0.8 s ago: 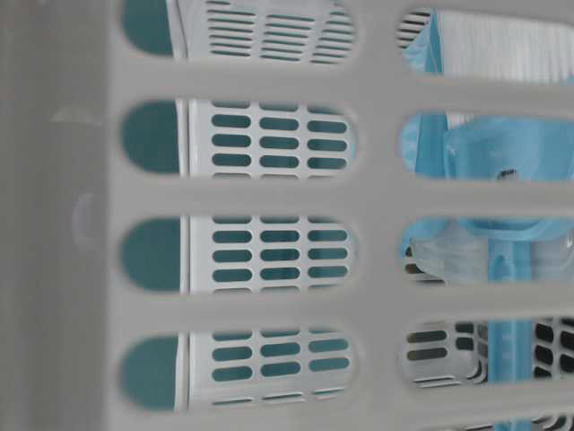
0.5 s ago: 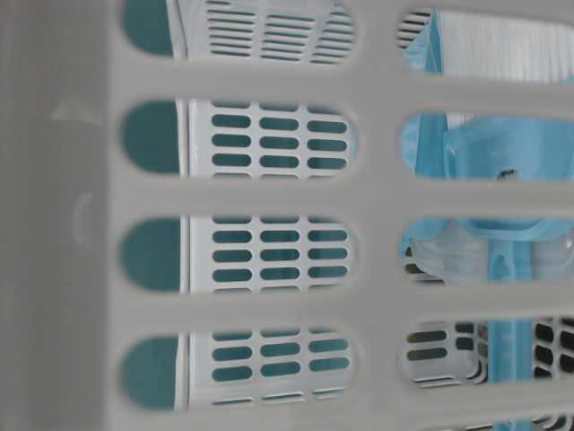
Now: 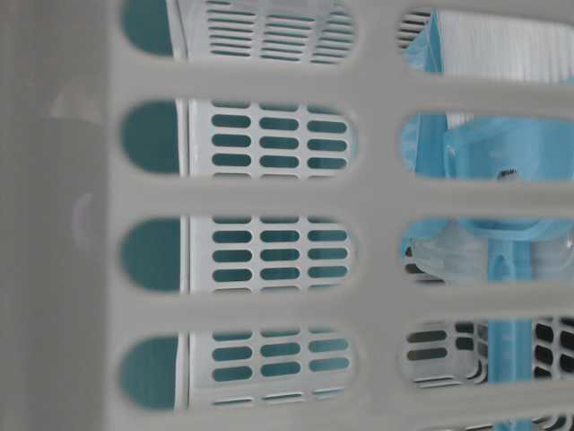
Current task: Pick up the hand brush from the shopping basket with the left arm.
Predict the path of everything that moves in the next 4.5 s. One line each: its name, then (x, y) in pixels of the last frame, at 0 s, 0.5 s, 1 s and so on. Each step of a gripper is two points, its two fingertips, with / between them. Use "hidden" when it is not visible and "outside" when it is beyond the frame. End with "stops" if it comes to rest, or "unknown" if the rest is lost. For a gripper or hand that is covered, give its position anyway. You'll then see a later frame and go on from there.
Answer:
blue hand brush with white bristles: (509, 178) (509, 178) (509, 178) (509, 178) (512, 177) (392, 172) hidden hidden hidden hidden
black robot gripper: outside outside (549, 350)/(475, 346) (558, 357)/(479, 350) (543, 361)/(494, 356) (467, 351)/(427, 352) outside outside outside outside

